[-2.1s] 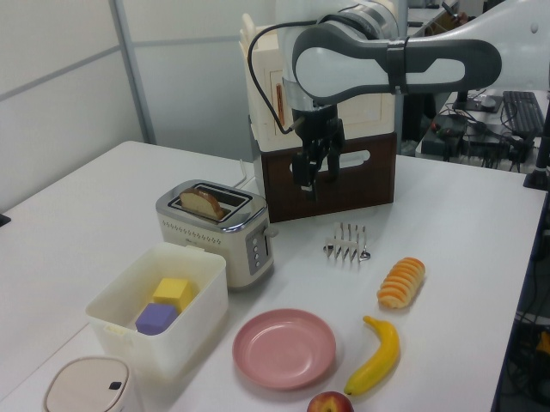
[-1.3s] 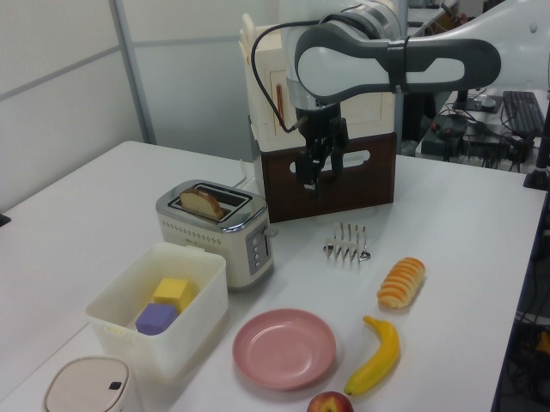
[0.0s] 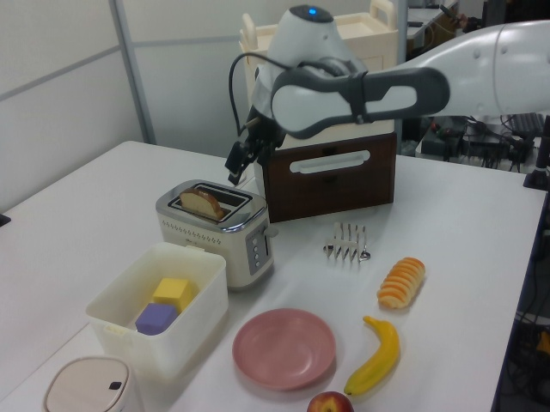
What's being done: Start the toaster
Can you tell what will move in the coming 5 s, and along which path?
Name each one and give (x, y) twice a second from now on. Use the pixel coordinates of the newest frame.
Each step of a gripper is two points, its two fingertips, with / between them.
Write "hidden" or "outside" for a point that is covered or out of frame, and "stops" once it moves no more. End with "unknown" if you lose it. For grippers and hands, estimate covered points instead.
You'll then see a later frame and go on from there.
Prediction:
slice of bread: (205, 219) (205, 219) (205, 219) (201, 199) (205, 154) (254, 202) (266, 245) (257, 231) (226, 183) (202, 164) (200, 185)
gripper: (260, 165)/(233, 181) (235, 189)/(208, 206) (219, 204)/(200, 217) (202, 184)/(198, 186) (209, 128)/(205, 129) (254, 174)/(251, 176) (260, 225)/(257, 227) (259, 221)/(256, 223) (230, 154)/(227, 156) (208, 146)/(205, 148) (206, 167)/(203, 169)

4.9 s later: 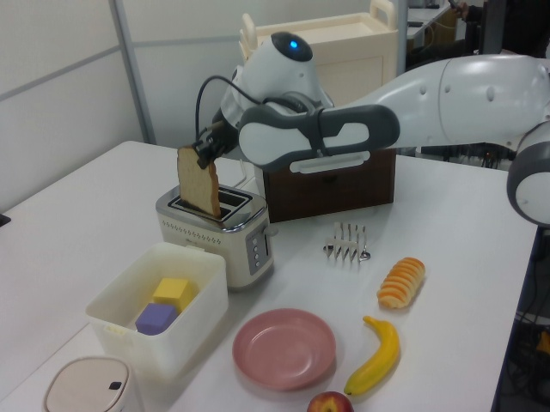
slice of bread: (199, 181) (203, 206) (202, 218) (201, 219) (201, 219) (201, 220) (202, 224) (203, 231) (202, 227) (199, 218) (199, 218)
toaster lever: (271, 232) (271, 232) (271, 232) (271, 232) (271, 232) (271, 233) (271, 240) (272, 248) (272, 243) (270, 231) (270, 231)
gripper: (205, 163)/(202, 164) (212, 181)/(203, 185) (225, 156)/(194, 169) (272, 168)/(244, 185) (276, 187)/(266, 196) (279, 205)/(278, 205) (276, 235)/(276, 235) (277, 252)/(277, 252) (268, 236)/(268, 237) (271, 206)/(270, 207) (314, 190)/(300, 204)

